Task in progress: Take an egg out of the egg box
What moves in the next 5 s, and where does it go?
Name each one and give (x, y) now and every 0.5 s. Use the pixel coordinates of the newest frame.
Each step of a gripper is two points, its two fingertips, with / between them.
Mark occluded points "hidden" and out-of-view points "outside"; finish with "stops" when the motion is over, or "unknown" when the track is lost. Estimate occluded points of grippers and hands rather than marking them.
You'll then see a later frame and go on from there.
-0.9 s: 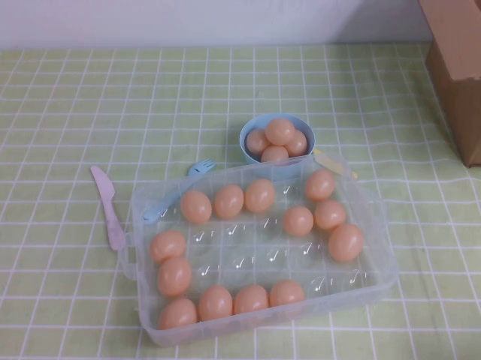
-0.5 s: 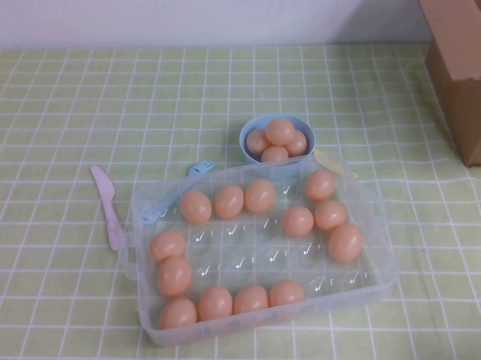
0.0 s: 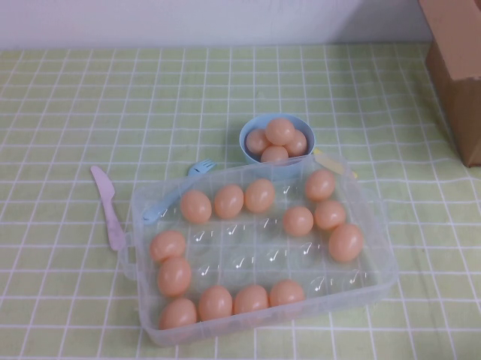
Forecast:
light brown egg: (216, 304) (216, 304) (216, 304) (216, 304) (216, 304) (216, 304) (216, 304) (215, 305) (215, 306) hidden (270, 116)
robot's left gripper: outside (12, 303)/(12, 303) (64, 267)/(64, 267) (166, 286)/(166, 286) (211, 269)/(225, 286) (202, 268)/(226, 299) (198, 280)/(221, 309) (204, 291)/(223, 314) (210, 297)/(228, 318) (206, 278)/(223, 299) (256, 130)/(277, 148)

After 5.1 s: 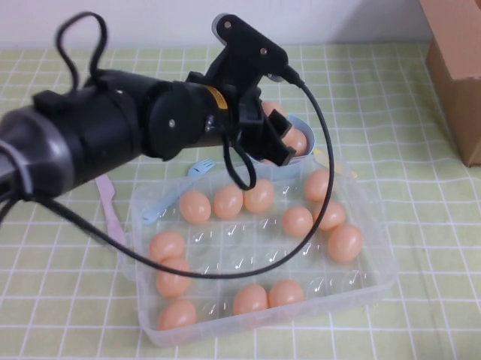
light brown egg: (270, 116) (260, 116) (255, 115) hidden hidden hidden hidden (258, 142) stops
light brown egg: (280, 131) (280, 131) (283, 133) (288, 136) (294, 140) (298, 142) stops
robot's left gripper: (261, 111)/(283, 128) (247, 115)/(268, 125) (250, 112)/(272, 121) (250, 124)/(272, 133) (247, 124)/(274, 134) (252, 105)/(279, 118) (254, 67)/(274, 78) (176, 89)/(176, 89) (114, 183)/(114, 183) (15, 228)/(16, 228) outside

